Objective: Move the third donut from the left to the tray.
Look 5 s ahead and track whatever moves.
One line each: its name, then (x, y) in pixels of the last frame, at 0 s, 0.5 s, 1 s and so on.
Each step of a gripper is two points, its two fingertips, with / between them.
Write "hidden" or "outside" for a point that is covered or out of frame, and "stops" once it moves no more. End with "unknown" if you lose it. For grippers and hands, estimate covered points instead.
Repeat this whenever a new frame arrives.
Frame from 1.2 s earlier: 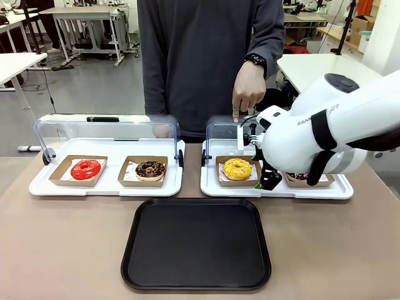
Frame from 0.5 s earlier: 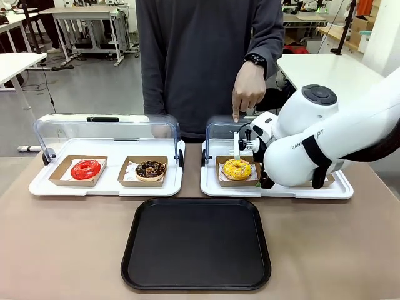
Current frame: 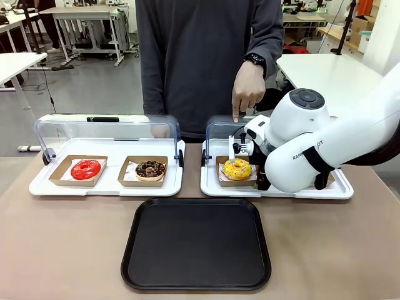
yellow donut in cardboard box: (238, 171) (238, 170) (239, 168) (240, 166) (241, 163) (243, 156) (237, 160) (226, 172) (204, 197) (189, 218) (186, 228)
robot's right gripper: (254, 164)/(255, 188) (254, 179)/(254, 183) (254, 179)/(255, 186) (255, 183)/(255, 183) (255, 183)/(255, 183) (257, 175)/(257, 176) (260, 175)/(260, 176) (250, 192)/(250, 193) (227, 217)/(227, 218) (211, 242)/(211, 242) (207, 253)/(207, 253)

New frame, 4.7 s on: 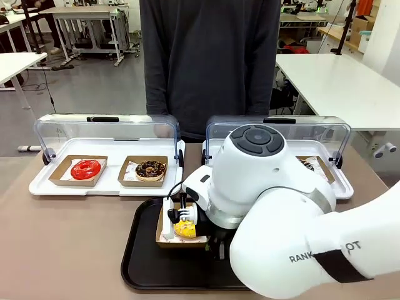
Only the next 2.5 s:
robot's right gripper: (208, 248)/(208, 249) (208, 254)/(208, 255) (209, 243)/(211, 267) (213, 229)/(216, 261) (218, 208)/(222, 245) (218, 212)/(222, 249)

